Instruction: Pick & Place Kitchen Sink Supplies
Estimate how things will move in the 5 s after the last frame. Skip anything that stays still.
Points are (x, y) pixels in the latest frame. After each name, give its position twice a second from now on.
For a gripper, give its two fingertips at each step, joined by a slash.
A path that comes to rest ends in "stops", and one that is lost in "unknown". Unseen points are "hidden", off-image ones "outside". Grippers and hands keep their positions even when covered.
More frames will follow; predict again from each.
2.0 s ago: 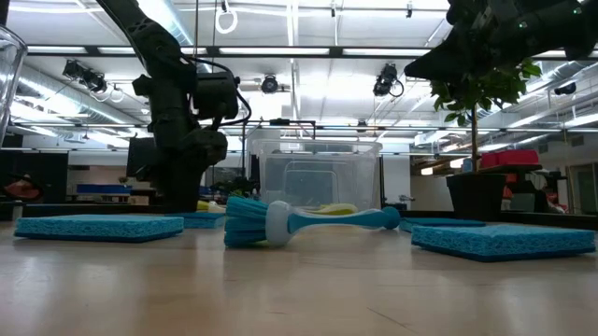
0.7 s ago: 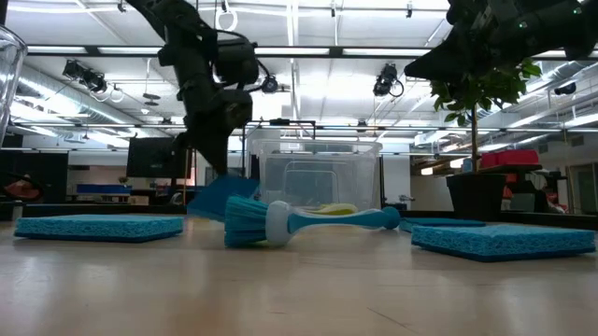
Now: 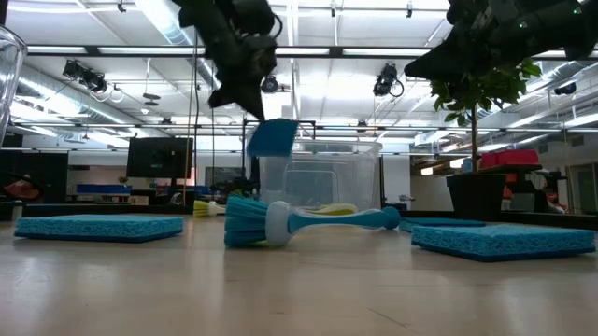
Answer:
blue sponge: (273, 138) (296, 95) (302, 84) hidden hidden hidden hidden hidden hidden hidden hidden
robot's left gripper: (264, 118)/(264, 118) (280, 81)/(280, 81) (288, 69)/(288, 69) (239, 10)/(239, 10) outside outside outside outside outside outside (32, 54)/outside

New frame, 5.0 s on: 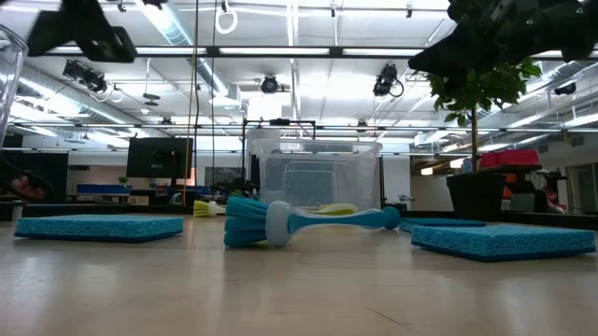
blue sponge: (99, 228) (99, 228) (99, 228) (99, 228) (93, 228) (87, 229) (80, 230) stops
robot's left gripper: (32, 54)/outside (153, 94)/(133, 72) (162, 122)/(140, 104) (154, 166)/(129, 149) (143, 208)/(117, 199) (145, 218)/(121, 210) (130, 220)/(127, 219) (112, 217)/(111, 217) (135, 179)/(135, 179) (181, 182)/(170, 174) (187, 198)/(146, 179)
robot's right gripper: (410, 63)/(409, 63) (410, 63)/(409, 64) (410, 65)/(410, 66) (411, 68)/(410, 69) (411, 70)/(411, 70) (414, 75)/(414, 76) stops

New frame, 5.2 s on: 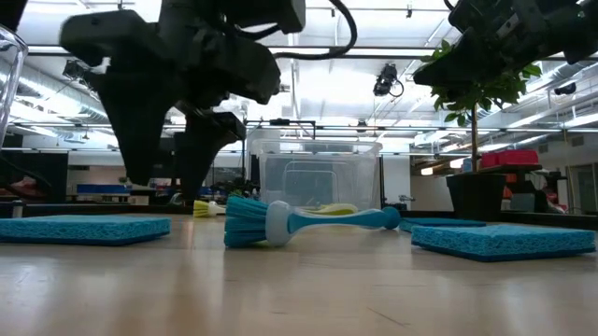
blue sponge: (80, 230) (80, 230) (73, 229) (94, 188) (123, 138) (152, 88) hidden hidden hidden hidden hidden
robot's left gripper: (189, 198)/(142, 183) (157, 223)/(106, 217) (135, 232)/(91, 227) (121, 230)/(116, 229) (136, 197)/(136, 197) (199, 106)/(199, 106) outside outside outside outside outside
robot's right gripper: (415, 79)/(415, 79) (416, 81)/(416, 82) (418, 85)/(418, 85) (418, 86)/(418, 87) (418, 87)/(418, 87) (418, 87)/(418, 87) (418, 88)/(418, 89) (418, 91)/(417, 91) stops

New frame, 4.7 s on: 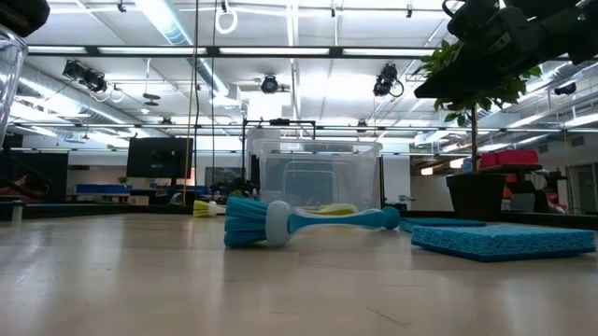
yellow dish brush: (305, 214) (305, 214) (305, 214) (305, 214) (305, 214) (305, 214) (305, 214) (305, 214) (305, 214) (305, 214) (317, 197)
robot's left gripper: outside outside outside (81, 75)/(36, 63) (190, 95)/(174, 92) (268, 128)/(273, 122) (297, 173)/(309, 169) (295, 187)/(308, 185) (283, 212)/(298, 212) (274, 230)/(289, 230) (276, 227)/(282, 227)
robot's right gripper: (415, 93)/(415, 94) (415, 93)/(415, 94) (416, 93)/(416, 93) (416, 93)/(416, 93) (416, 93)/(416, 94) (419, 101)/(419, 101) (419, 106)/(419, 106) (422, 111)/(422, 111) stops

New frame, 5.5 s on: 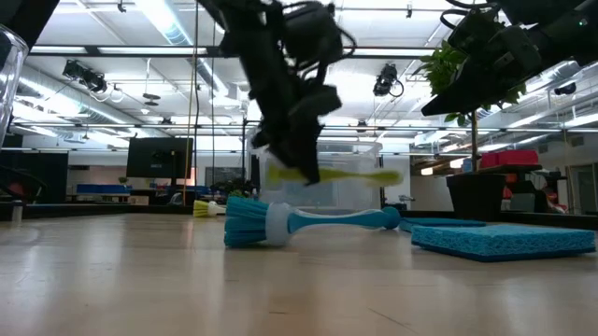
yellow dish brush: (333, 176) (330, 148) (327, 120) (325, 128) (327, 144) (331, 163) (334, 178) stops
robot's left gripper: (311, 183)/(316, 182) (322, 130)/(326, 130) (312, 118)/(316, 119) (305, 135)/(309, 135) (310, 158)/(314, 158) (308, 159)/(315, 159) (290, 127)/(298, 126) (245, 115)/(242, 106) (227, 119)/(232, 110) (201, 128)/(220, 129) (191, 166)/(215, 168)

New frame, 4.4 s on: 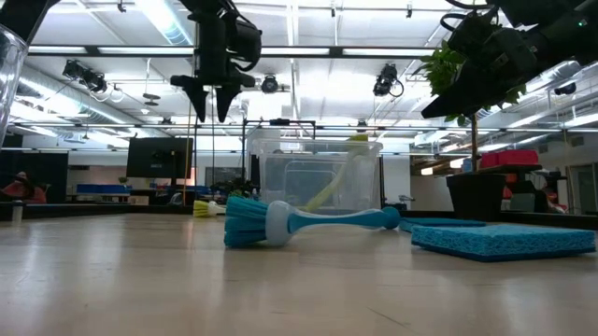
yellow and white dish brush: (222, 209) (222, 209) (222, 209) (222, 209) (222, 209) (222, 209) (222, 209) (222, 209) (222, 209) (221, 209) (219, 189)
robot's left gripper: (203, 122)/(221, 122) (190, 162)/(213, 164) (176, 156)/(201, 156) (204, 151)/(227, 140) (201, 184)/(226, 175) (196, 185)/(219, 176) (206, 201)/(228, 191) (206, 214)/(228, 204) (206, 218)/(228, 209) (213, 218)/(226, 213) (218, 216)/(223, 214)

